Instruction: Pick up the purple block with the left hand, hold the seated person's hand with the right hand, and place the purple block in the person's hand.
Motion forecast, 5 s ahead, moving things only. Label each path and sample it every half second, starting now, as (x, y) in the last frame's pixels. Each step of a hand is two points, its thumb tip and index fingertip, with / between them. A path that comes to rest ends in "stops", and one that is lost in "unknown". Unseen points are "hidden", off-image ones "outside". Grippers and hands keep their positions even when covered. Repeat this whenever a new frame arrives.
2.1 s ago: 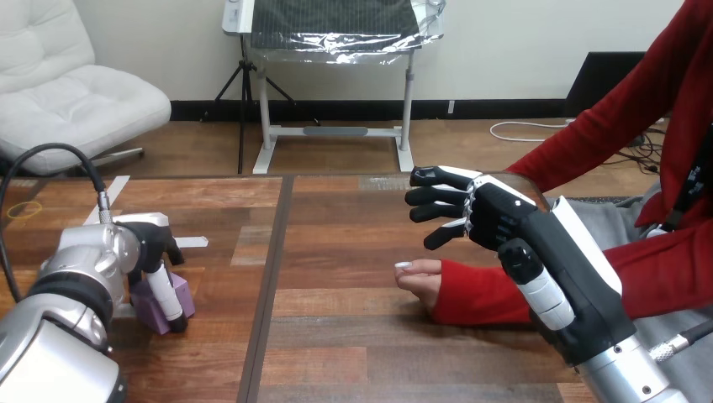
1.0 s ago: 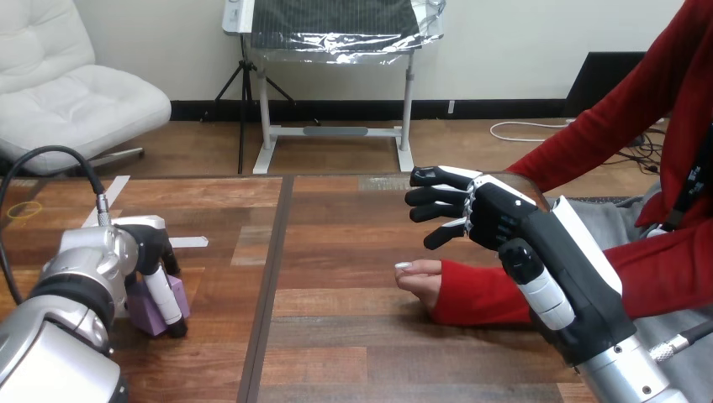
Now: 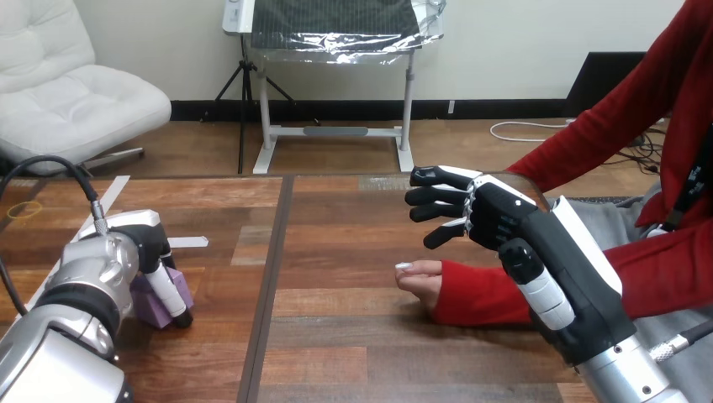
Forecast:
purple block: (160, 296) (162, 294) (163, 291) (171, 277) (190, 243) (209, 208) (216, 211) (224, 214) (231, 215) (238, 208) (240, 209)
left robot hand: (185, 323)/(174, 271) (187, 318)/(174, 267) (190, 314)/(175, 263) (200, 296)/(181, 249) (223, 256)/(200, 216) (244, 219)/(222, 184) (252, 222)/(228, 186) (259, 225)/(234, 189) (267, 226)/(241, 189) (274, 220)/(247, 182) (276, 221)/(249, 183)
right robot hand: (508, 248)/(412, 176) (508, 248)/(412, 175) (508, 248)/(412, 175) (502, 250)/(414, 175) (486, 252)/(426, 175) (480, 249)/(445, 175) (477, 262)/(458, 181) (474, 275)/(471, 187) (472, 288)/(481, 193) (477, 300)/(482, 201) (477, 325)/(473, 223)

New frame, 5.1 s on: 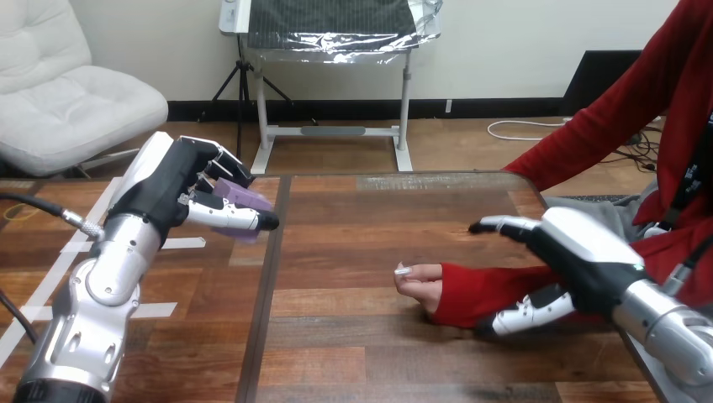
purple block: (241, 209) (239, 213) (240, 213) (241, 213) (241, 213) (241, 213) (242, 212) (248, 210) (261, 211) (278, 227) (294, 231)
left robot hand: (276, 222)/(250, 184) (274, 224)/(248, 186) (276, 224)/(250, 186) (277, 224)/(251, 186) (277, 224)/(251, 186) (277, 224)/(251, 186) (278, 223)/(252, 185) (283, 220)/(256, 183) (297, 220)/(269, 183) (312, 234)/(285, 198) (330, 236)/(303, 203)
right robot hand: (477, 331)/(470, 228) (480, 351)/(467, 256) (486, 356)/(470, 263) (485, 350)/(477, 266) (482, 341)/(485, 268) (482, 336)/(491, 269) (482, 335)/(496, 269) (478, 331)/(501, 265) (478, 318)/(503, 258) (469, 297)/(498, 237) (461, 287)/(492, 226)
person's hand: (394, 272)/(398, 282) (397, 272)/(399, 282) (397, 273)/(399, 282) (397, 274)/(399, 282) (397, 275)/(399, 283) (396, 274)/(398, 284) (395, 269)/(398, 283) (399, 258)/(402, 274) (402, 244)/(403, 261) (398, 219)/(398, 237) (389, 209)/(386, 230)

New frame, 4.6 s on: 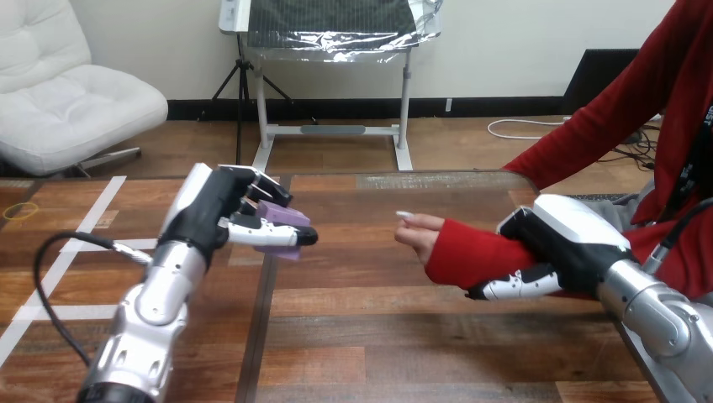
purple block: (281, 230) (297, 232) (320, 229) (347, 222) (367, 215) (372, 200) (375, 197) (377, 194) (380, 197) (379, 209) (377, 219)
left robot hand: (315, 236)/(289, 201) (333, 236)/(306, 204) (354, 234)/(328, 203) (382, 227)/(355, 195) (402, 213)/(373, 183) (410, 199)/(379, 171) (414, 198)/(385, 167) (418, 196)/(391, 163) (421, 200)/(397, 166) (423, 209)/(411, 173) (444, 196)/(421, 160)
right robot hand: (467, 293)/(497, 233) (459, 286)/(490, 225) (452, 285)/(482, 223) (446, 278)/(476, 215) (438, 273)/(471, 209) (433, 267)/(468, 205) (433, 267)/(469, 205) (432, 267)/(470, 205) (435, 269)/(471, 207) (438, 276)/(470, 214) (431, 273)/(458, 211)
person's hand: (397, 214)/(397, 233) (387, 208)/(383, 229) (374, 203)/(365, 239) (373, 189)/(359, 255) (375, 176)/(360, 247) (377, 163)/(361, 235) (377, 164)/(361, 232) (377, 165)/(362, 230) (377, 173)/(363, 233) (378, 188)/(365, 246) (385, 195)/(366, 254)

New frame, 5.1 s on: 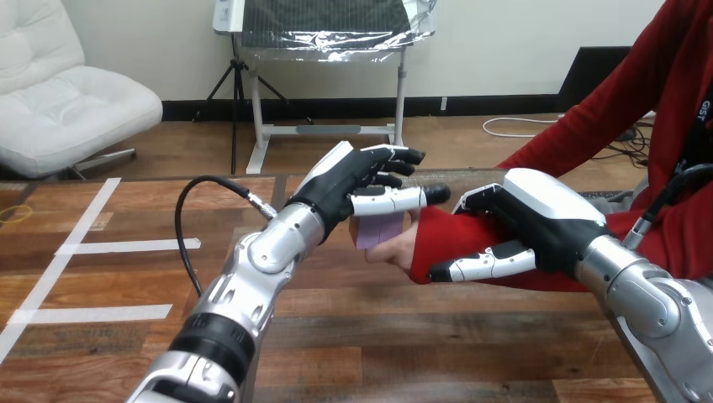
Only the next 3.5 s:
purple block: (377, 222) (374, 224) (374, 245) (383, 263) (391, 272) (398, 267) (404, 262) (408, 259)
left robot hand: (448, 194)/(423, 157) (429, 169)/(412, 153) (403, 178)/(391, 164) (389, 195)/(380, 176) (370, 201)/(367, 181) (343, 192)/(351, 174) (315, 183)/(336, 168) (299, 177)/(326, 164)
right robot hand: (430, 273)/(456, 210) (428, 281)/(449, 213) (429, 291)/(440, 224) (439, 287)/(446, 222) (452, 278)/(451, 206) (471, 261)/(456, 170) (489, 244)/(461, 133) (500, 234)/(465, 111)
person's hand: (387, 196)/(367, 256) (383, 196)/(365, 255) (371, 216)/(369, 279) (381, 237)/(380, 299) (390, 248)/(388, 308) (400, 243)/(392, 303) (409, 239)/(396, 297) (414, 236)/(399, 294)

